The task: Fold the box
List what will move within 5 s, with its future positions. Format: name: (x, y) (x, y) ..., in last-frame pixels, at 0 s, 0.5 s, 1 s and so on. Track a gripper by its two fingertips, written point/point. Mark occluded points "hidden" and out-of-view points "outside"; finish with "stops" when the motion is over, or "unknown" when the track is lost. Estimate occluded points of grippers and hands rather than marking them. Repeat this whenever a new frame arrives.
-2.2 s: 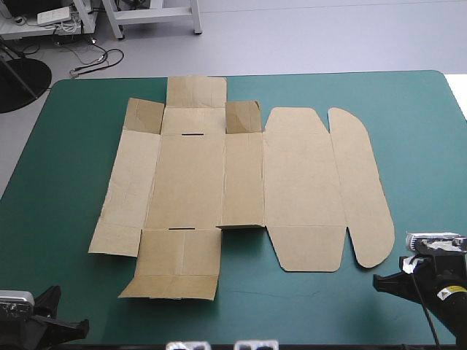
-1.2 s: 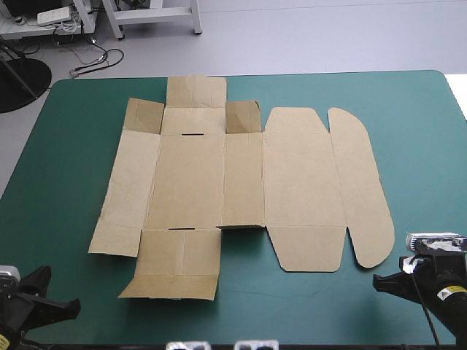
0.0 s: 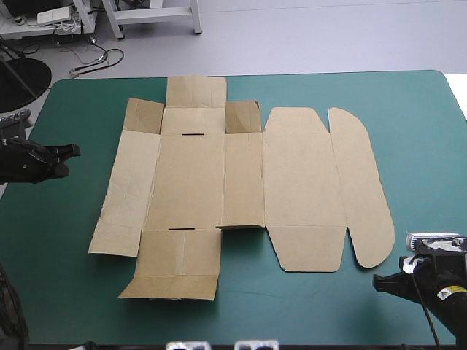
brown cardboard box: (242, 188) (242, 188) (242, 188) (242, 188) (244, 188) (249, 187) (251, 182) (259, 181) (280, 198) (279, 225) (278, 229)
left gripper: (67, 173)/(63, 160) (89, 185)/(74, 183) (110, 191)/(85, 203) (127, 197)/(102, 207) (143, 200)/(119, 207) (150, 201)/(133, 205) (148, 191)/(141, 192) (160, 165)/(155, 165) (189, 148)/(186, 143) (218, 152)/(215, 145) (221, 157)/(220, 151)
right gripper: (403, 258)/(409, 256) (403, 258)/(409, 256) (403, 258)/(409, 256) (403, 258)/(409, 256) (403, 258)/(409, 256) (403, 258)/(409, 256) (403, 258)/(409, 256) (403, 258)/(409, 256) (403, 258)/(409, 256) (405, 248)/(411, 246) (413, 202)/(418, 198)

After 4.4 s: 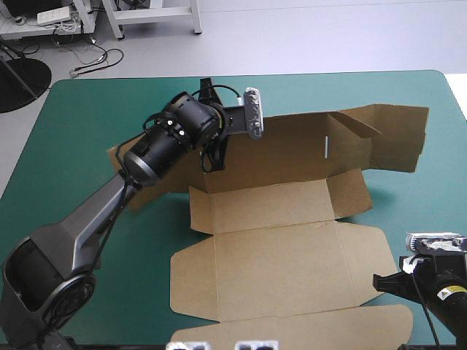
brown cardboard box: (279, 225) (279, 228) (278, 232) (278, 235) (279, 236) (279, 236) (279, 239) (275, 240) (272, 240) (269, 240) (268, 239)
left gripper: (217, 151)/(215, 144) (221, 156)/(219, 150) (224, 161)/(223, 155) (227, 164)/(227, 158) (228, 165)/(228, 159) (228, 165)/(228, 159) (229, 168)/(228, 162) (231, 168)/(228, 161) stops
right gripper: (403, 258)/(409, 256) (411, 211)/(417, 208) (419, 165)/(424, 160) (411, 122)/(414, 117) (377, 95)/(380, 91) (366, 115)/(368, 110) (367, 140)/(370, 136) (370, 149)/(373, 145) (374, 158)/(376, 154) (367, 171)/(369, 167) (355, 187)/(356, 181)

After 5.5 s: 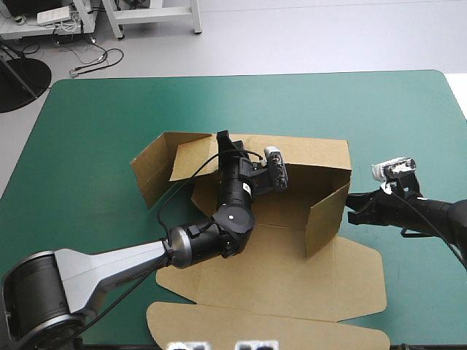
left gripper: (235, 168)/(233, 160) (236, 168)/(235, 159) (237, 168)/(236, 159) (239, 166)/(238, 157) (247, 171)/(248, 144) (272, 168)/(273, 135) (271, 152)/(272, 130) (143, 122)/(147, 115) (58, 111)/(64, 113) (56, 127)/(63, 129) (67, 132)/(72, 135)
right gripper: (343, 203)/(344, 197) (339, 198)/(345, 196) (335, 193)/(345, 196) (338, 183)/(350, 188) (342, 177)/(353, 182) (344, 177)/(354, 181) (343, 175)/(353, 179) (333, 168)/(342, 170) (322, 164)/(331, 164) (317, 151)/(328, 150) (316, 141)/(331, 138)

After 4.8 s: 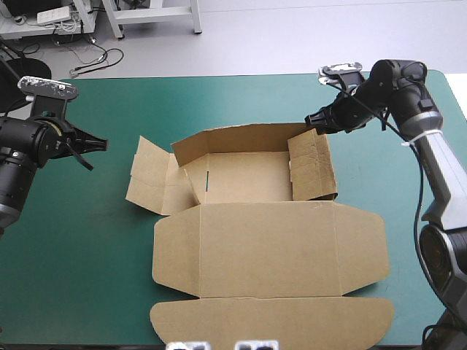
brown cardboard box: (266, 237) (268, 240) (270, 242) (261, 222) (261, 190) (266, 169) (274, 167) (279, 162) (278, 165) (267, 173) (262, 173)
left gripper: (66, 133)/(71, 135) (68, 132)/(74, 134) (70, 131)/(76, 134) (35, 133)/(40, 135) (56, 135)/(57, 140) (99, 109)/(100, 114) (140, 102)/(140, 107) (167, 102)/(168, 107) (176, 112)/(176, 118) (179, 114)/(179, 120) (177, 106)/(178, 113)
right gripper: (317, 133)/(333, 131) (313, 152)/(327, 150) (309, 172)/(322, 169) (308, 151)/(320, 148) (333, 109)/(344, 107) (353, 95)/(363, 93) (354, 94)/(364, 93) (352, 90)/(362, 89) (337, 91)/(348, 90) (315, 99)/(326, 97) (312, 100)/(323, 98)

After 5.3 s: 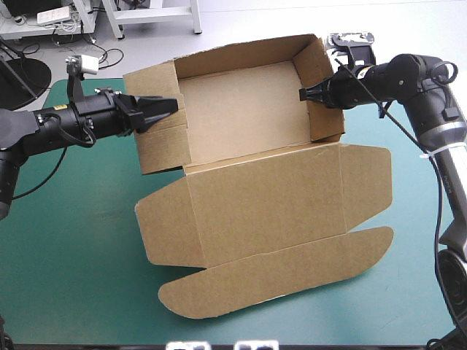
brown cardboard box: (259, 173) (250, 180) (238, 184) (239, 173) (242, 163) (244, 159) (245, 159) (243, 156) (236, 161) (225, 168) (225, 176)
left gripper: (177, 102)/(177, 109) (118, 103)/(119, 109) (58, 121)/(59, 127) (83, 111)/(83, 117) (111, 99)/(112, 105) (139, 96)/(139, 102) (156, 97)/(156, 103) (161, 98)/(161, 104) (166, 105)/(166, 112) (157, 112)/(156, 119) (150, 122)/(148, 129)
right gripper: (311, 101)/(322, 98) (313, 102)/(325, 100) (316, 101)/(328, 98) (314, 95)/(326, 93) (312, 89)/(324, 88) (309, 88)/(320, 86) (305, 88)/(317, 87) (302, 88)/(314, 86) (294, 92)/(305, 91) (279, 101)/(291, 99) (271, 111)/(283, 109)

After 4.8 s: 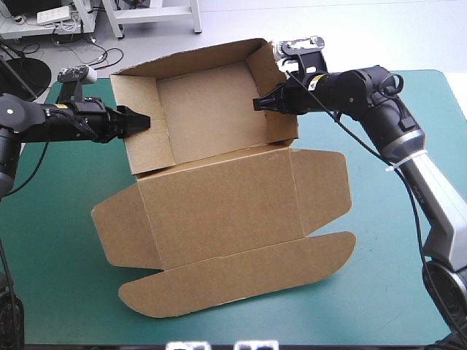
brown cardboard box: (221, 174) (233, 182) (243, 223) (248, 242) (257, 238) (264, 235) stops
left gripper: (150, 120)/(149, 126) (153, 128)/(146, 134) (183, 149)/(170, 149) (198, 175)/(187, 175) (207, 179)/(186, 174) (218, 177)/(183, 168) (217, 162)/(180, 153) (196, 116)/(167, 115) (156, 144)/(126, 145) (112, 199)/(77, 200) (82, 236)/(44, 237)
right gripper: (267, 109)/(279, 107) (281, 117)/(292, 115) (304, 152)/(316, 152) (304, 185)/(314, 184) (297, 177)/(317, 173) (294, 166)/(325, 159) (296, 152)/(327, 145) (317, 127)/(346, 125) (320, 133)/(345, 132) (315, 150)/(336, 147) (312, 162)/(330, 157)

